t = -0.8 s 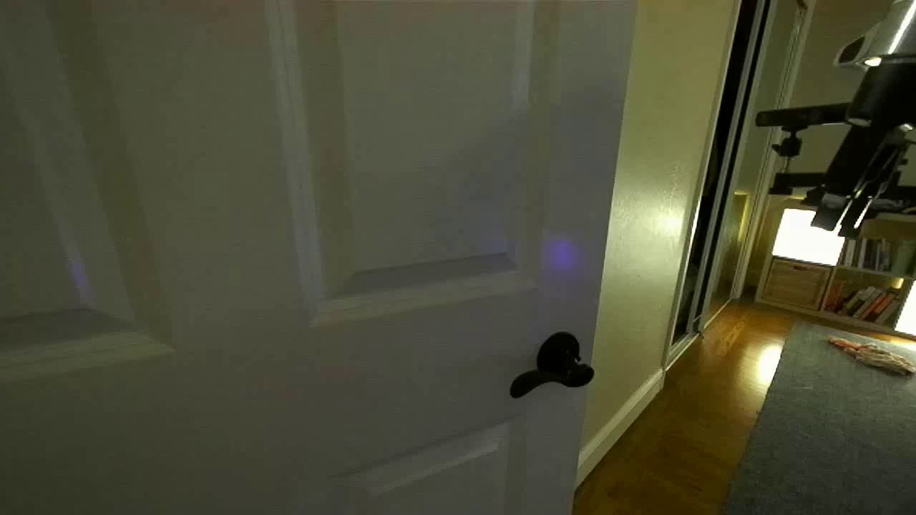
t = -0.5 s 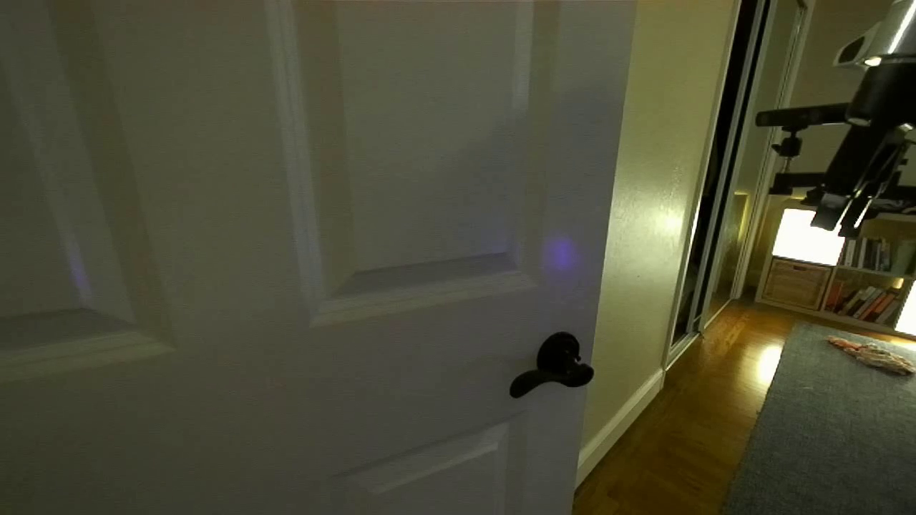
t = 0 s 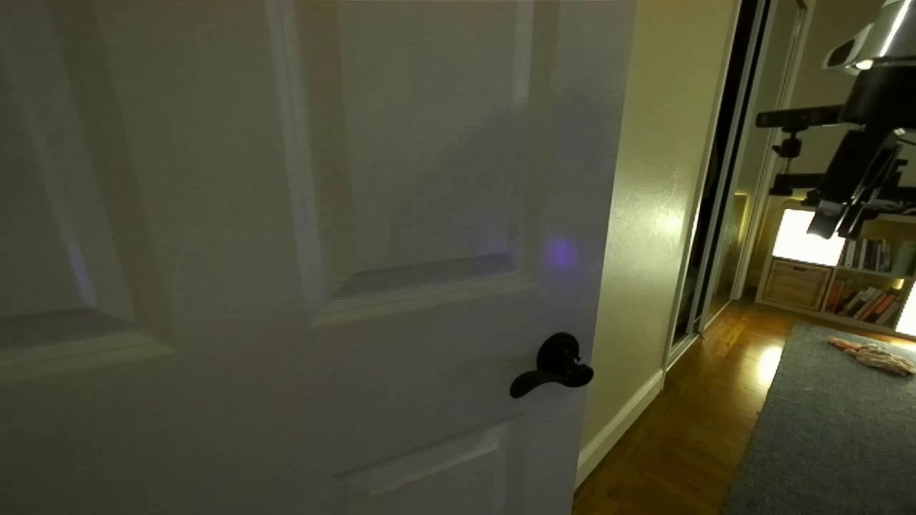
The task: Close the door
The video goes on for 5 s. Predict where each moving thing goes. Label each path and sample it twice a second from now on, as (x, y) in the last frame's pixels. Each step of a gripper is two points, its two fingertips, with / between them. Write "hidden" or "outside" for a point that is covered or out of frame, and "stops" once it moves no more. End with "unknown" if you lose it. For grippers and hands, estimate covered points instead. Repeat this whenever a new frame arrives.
white panel door: (303, 253) (303, 253) (303, 253) (303, 253) (291, 253) (279, 253) (267, 254) (254, 255) (242, 256) stops
gripper: (835, 231)/(819, 236) (796, 253)/(788, 254) (688, 228)/(673, 227) (593, 200)/(578, 196) (575, 190)/(574, 189) (559, 176)/(556, 176) (523, 168)/(520, 167) (494, 170)/(491, 170) (464, 176)/(461, 176) (454, 178)/(451, 178) (482, 218)/(463, 216)

